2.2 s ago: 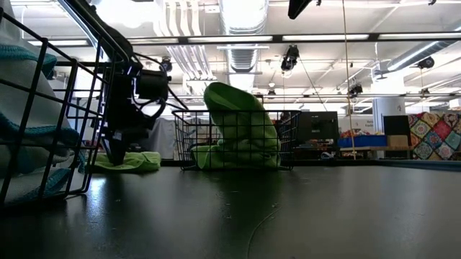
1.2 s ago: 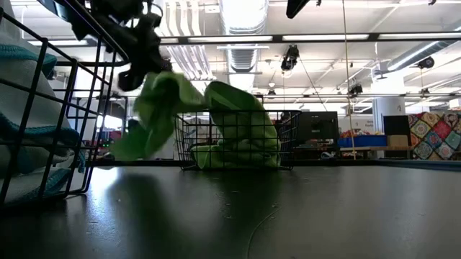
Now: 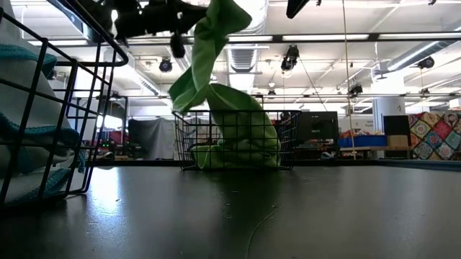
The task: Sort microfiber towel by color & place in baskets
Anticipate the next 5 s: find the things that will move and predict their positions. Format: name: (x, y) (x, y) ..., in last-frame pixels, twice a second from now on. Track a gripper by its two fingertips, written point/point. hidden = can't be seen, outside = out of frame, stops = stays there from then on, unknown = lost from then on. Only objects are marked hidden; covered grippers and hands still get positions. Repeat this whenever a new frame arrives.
green microfiber towel: (209, 50) (233, 46) (228, 80) (218, 99) (216, 108) (214, 120) (212, 129) stops
left gripper: (214, 12)/(216, 10) (234, 1)/(236, 0) (228, 33)/(230, 32) (216, 58)/(218, 55) (193, 55)/(196, 49) (159, 47)/(162, 37) (120, 44)/(125, 33) (68, 70)/(78, 62) (43, 106)/(63, 101) (37, 139)/(63, 134) (43, 158)/(60, 154)

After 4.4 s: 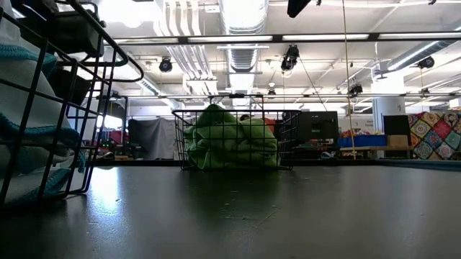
white towel with teal trim: hidden hidden hidden (68, 161) (97, 135) (108, 93) (80, 58) (27, 29) (16, 26) (29, 31) (27, 36)
left gripper: (36, 135)/(63, 129) (42, 154)/(60, 150) (48, 166)/(58, 164) (61, 142)/(65, 141) (86, 101)/(91, 99) outside outside outside outside outside outside
right gripper: (289, 17)/(293, 18) (290, 17)/(294, 18) (290, 17)/(295, 19) (290, 17)/(294, 19) (290, 17)/(294, 18) (290, 17)/(294, 19) (293, 26)/(298, 28) (300, 42)/(305, 44) (305, 53)/(310, 54) stops

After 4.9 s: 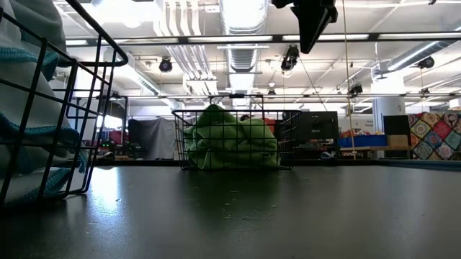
white towel with teal trim: (29, 35) (22, 41) (16, 48) (13, 50) stops
right gripper: (302, 53)/(307, 54) outside outside outside outside outside outside outside (326, 9)/(326, 2) (340, 4)/(342, 1) (356, 4)/(361, 0)

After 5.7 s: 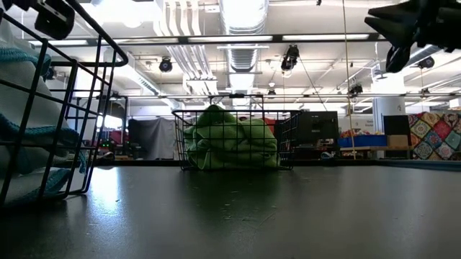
right gripper: (364, 19)/(368, 11) (361, 33)/(364, 25) (361, 34)/(364, 27) (359, 44)/(362, 36) (357, 67)/(359, 59) stops

